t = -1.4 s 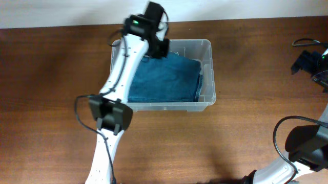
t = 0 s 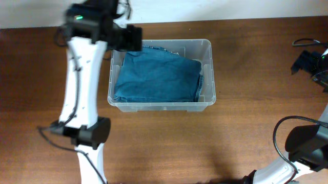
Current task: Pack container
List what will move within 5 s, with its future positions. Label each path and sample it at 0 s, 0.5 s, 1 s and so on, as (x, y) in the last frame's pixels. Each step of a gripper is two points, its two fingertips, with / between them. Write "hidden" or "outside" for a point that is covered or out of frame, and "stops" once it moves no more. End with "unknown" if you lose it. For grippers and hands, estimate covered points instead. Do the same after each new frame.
robot's left gripper: (116, 46)/(141, 46) (123, 93)/(152, 100) (140, 95)/(165, 115) (131, 101)/(153, 121) (94, 108)/(124, 120) (88, 111)/(119, 119) (90, 112)/(119, 119) stops
robot's right gripper: (294, 73)/(321, 89) (294, 73)/(321, 89) (294, 73)/(321, 89) (294, 73)/(321, 89) (294, 73)/(321, 89) (294, 73)/(321, 89) (294, 73)/(321, 89) (294, 73)/(321, 89) (294, 73)/(321, 89) (296, 68)/(327, 85) (264, 93)/(300, 103)

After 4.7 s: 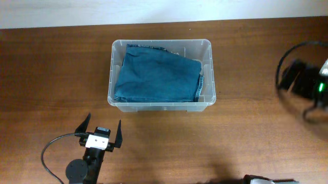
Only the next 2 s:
robot's right gripper: (278, 72)/(314, 85) (249, 103)/(281, 107) (232, 108)/(259, 107) (233, 108)/(259, 109) (236, 109)/(261, 112)

